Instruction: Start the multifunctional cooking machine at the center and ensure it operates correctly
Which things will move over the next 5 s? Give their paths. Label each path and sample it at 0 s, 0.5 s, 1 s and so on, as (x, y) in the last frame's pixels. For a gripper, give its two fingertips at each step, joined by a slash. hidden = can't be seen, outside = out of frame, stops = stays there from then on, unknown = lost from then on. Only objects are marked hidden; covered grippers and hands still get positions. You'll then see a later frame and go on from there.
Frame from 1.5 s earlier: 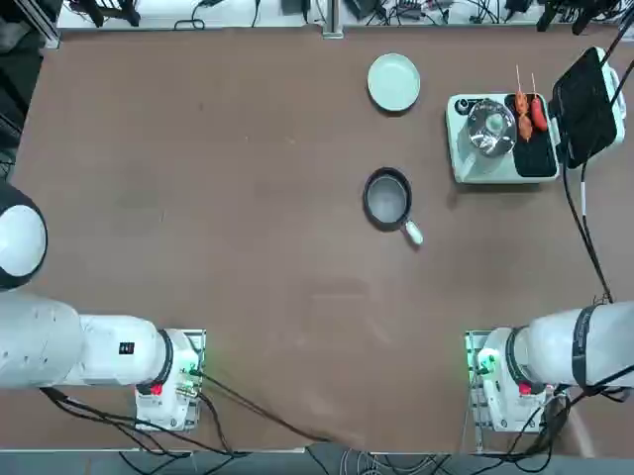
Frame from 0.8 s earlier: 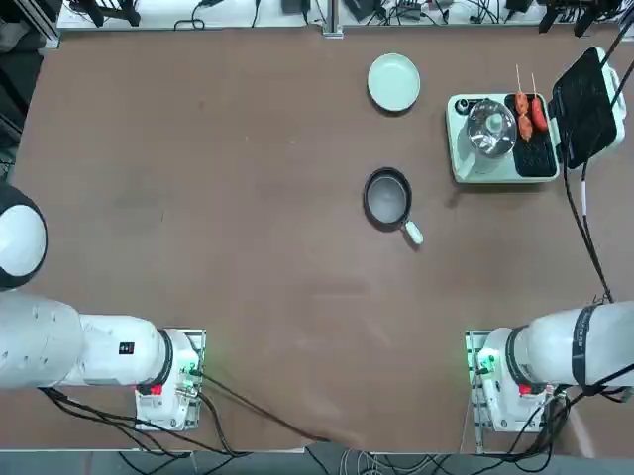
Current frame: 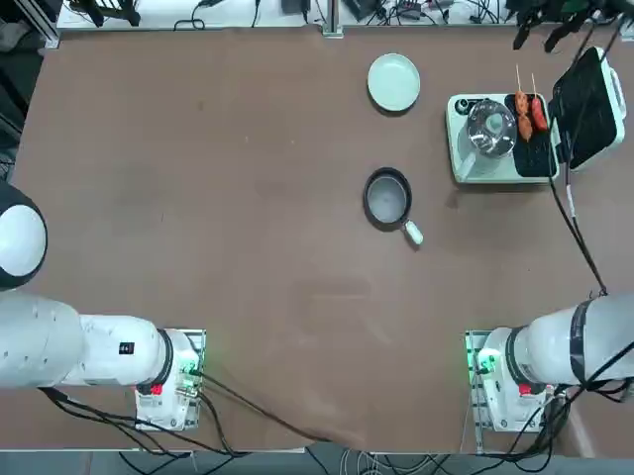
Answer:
right gripper: (516, 47)/(548, 50) (494, 62)/(523, 63) (473, 76)/(499, 75) (460, 90)/(483, 87) (458, 99)/(477, 97) (458, 102)/(476, 99) (458, 104)/(475, 101) stops

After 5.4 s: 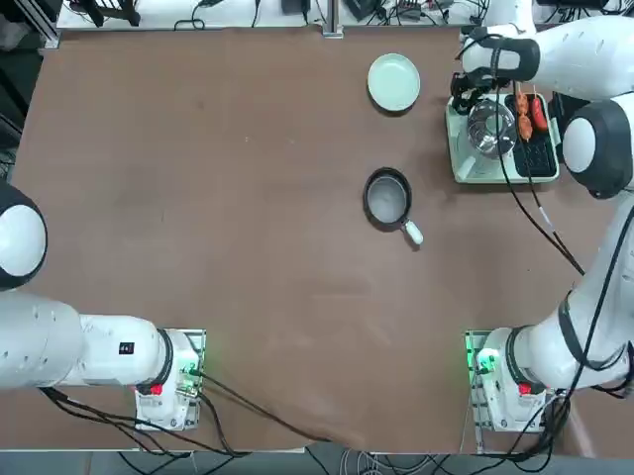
right gripper: (455, 108)/(470, 106) (457, 108)/(468, 106) (457, 108)/(468, 106) (457, 109)/(467, 105) (457, 109)/(466, 104) (459, 110)/(465, 103) (460, 109)/(464, 102) (461, 108)/(465, 99) (464, 94)/(469, 81) (471, 65)/(475, 50) (484, 39)/(486, 23)

